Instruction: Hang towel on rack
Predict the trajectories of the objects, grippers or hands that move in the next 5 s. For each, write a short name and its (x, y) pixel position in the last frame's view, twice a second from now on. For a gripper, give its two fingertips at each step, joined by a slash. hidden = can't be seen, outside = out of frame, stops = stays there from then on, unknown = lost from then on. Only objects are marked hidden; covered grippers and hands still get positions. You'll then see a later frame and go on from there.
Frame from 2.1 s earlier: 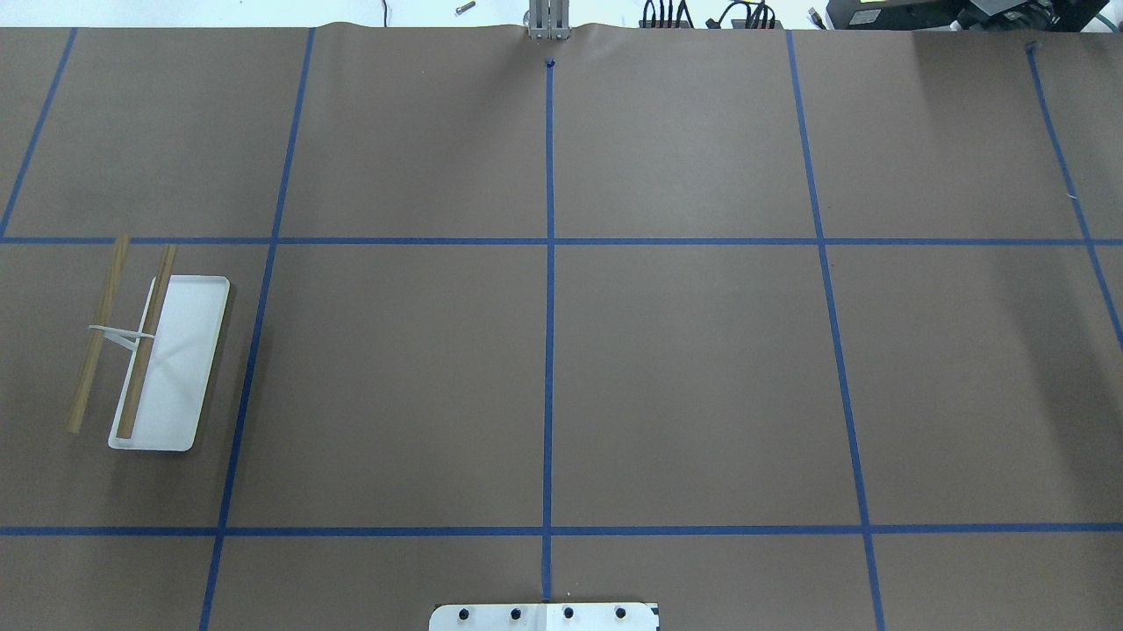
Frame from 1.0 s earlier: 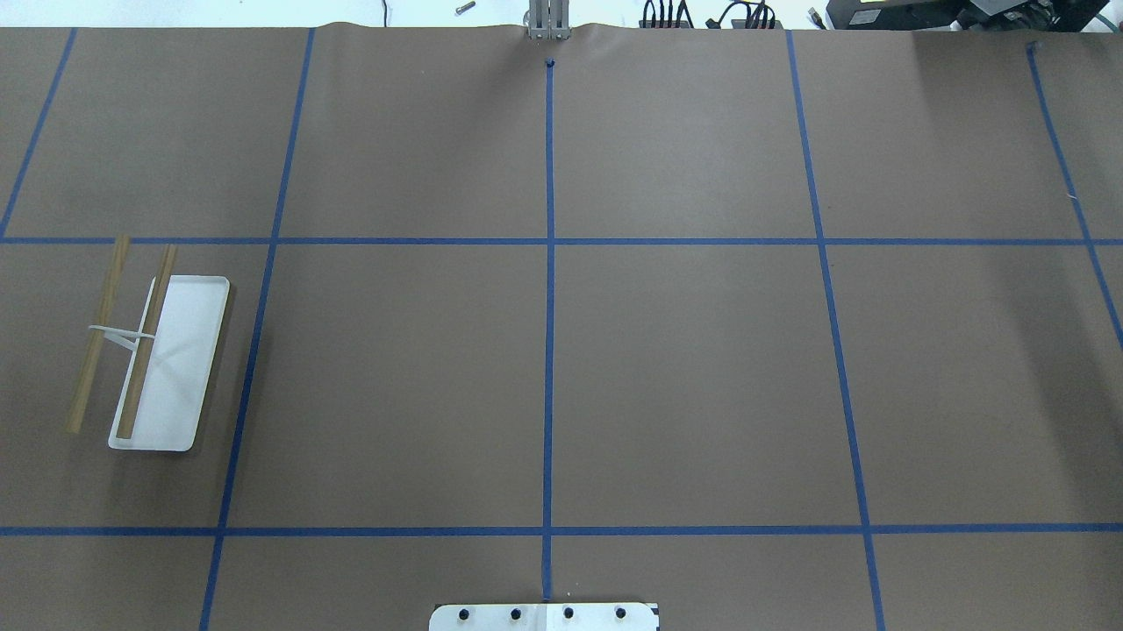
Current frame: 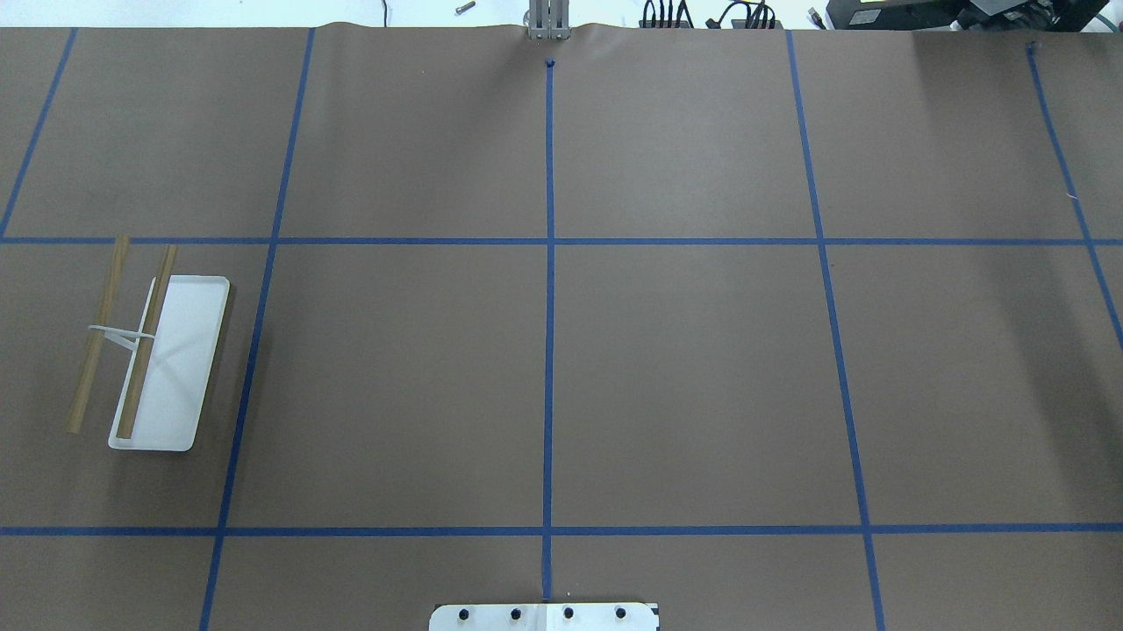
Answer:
robot's right gripper: outside outside outside outside outside outside outside outside outside outside (1071, 84)/(1072, 84)

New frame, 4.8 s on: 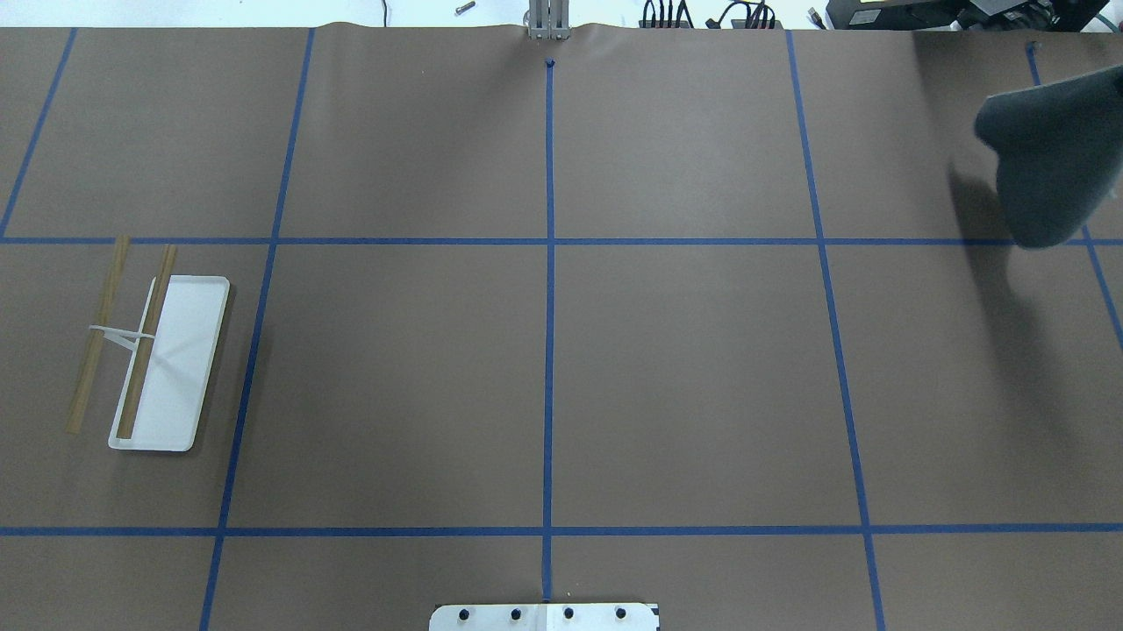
grey and blue towel: (1058, 153) (926, 154) (812, 190) (697, 279) (637, 345) (611, 346) (608, 356) stops
robot's left gripper: outside (47, 118)/(117, 81) (245, 154)/(310, 108) (336, 178)/(401, 131) (428, 217)/(495, 172) (510, 231)/(576, 184) (559, 245)/(625, 199) (574, 269)/(641, 227) (585, 282)/(642, 246) (613, 268)/(614, 267) (609, 269)/(619, 262)
robot's right gripper: (1112, 95)/(1113, 95) (983, 73)/(984, 73) (846, 120)/(846, 120) (701, 243)/(702, 243) (635, 293)/(636, 292) (622, 293)/(623, 292) (608, 302)/(609, 301) stops

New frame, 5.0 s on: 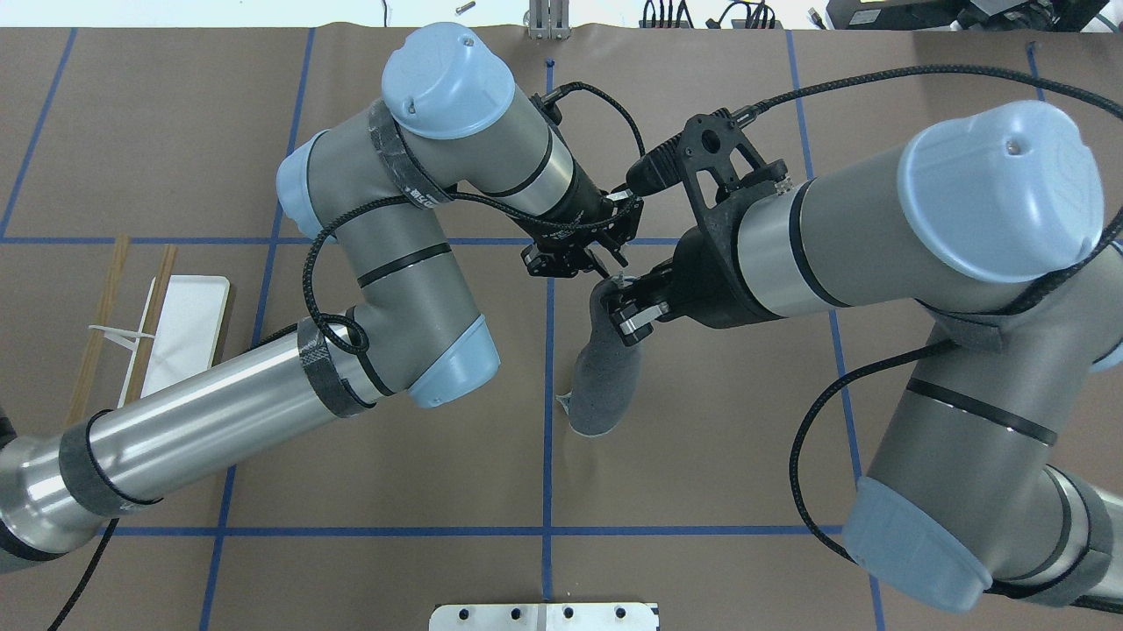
grey and blue towel: (604, 361) (602, 361) (602, 361) (602, 361) (615, 355) (608, 308) (535, 263) (399, 234) (264, 265) (171, 307) (118, 315)
robot's left gripper: (610, 268)/(617, 264) (580, 272)/(645, 234) (584, 291)/(651, 254) (587, 304)/(650, 270) (606, 295)/(624, 286) (602, 259)/(604, 258) (546, 194)/(548, 192) (401, 191)/(403, 189) (262, 216)/(263, 215) (134, 269)/(136, 268) (38, 295)/(39, 294)
robot's right gripper: (608, 307)/(608, 306) (604, 309)/(605, 308) (602, 309)/(603, 308) (602, 308)/(603, 308) (605, 310)/(606, 309) (633, 317)/(636, 315) (733, 332)/(785, 296) (893, 262)/(971, 232) (1026, 208)/(1107, 191) (1095, 183)/outside (1119, 180)/outside

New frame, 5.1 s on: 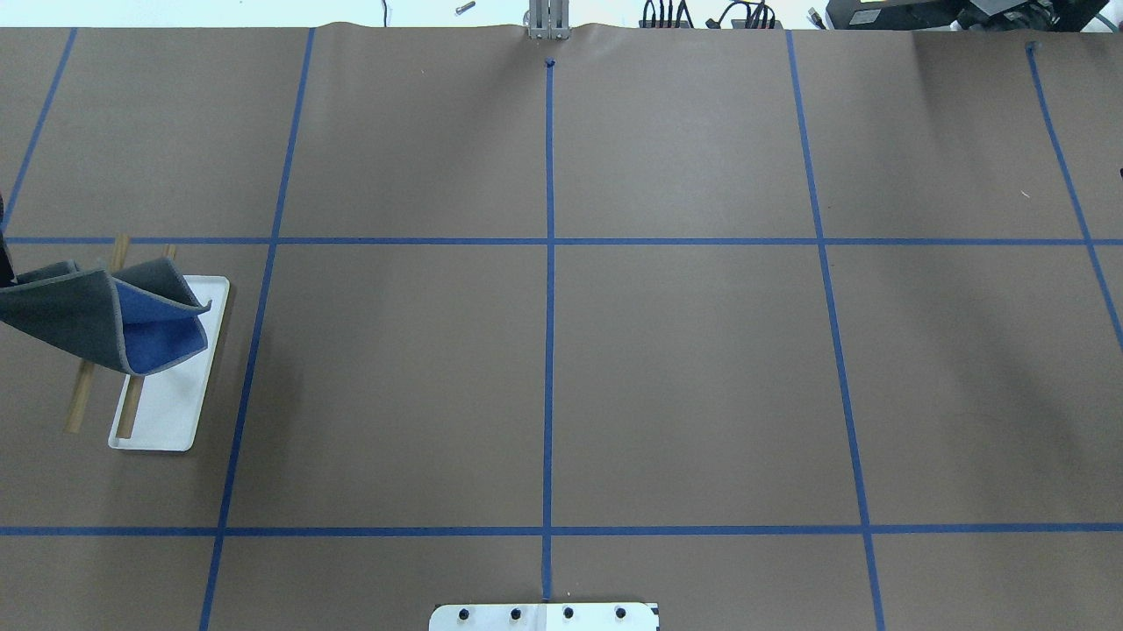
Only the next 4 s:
grey and blue towel: (107, 315) (104, 314) (110, 314) (134, 310) stops
robot's left gripper: (24, 297)/(26, 296) (4, 297)/(34, 284) outside/(31, 229) outside outside outside outside outside outside

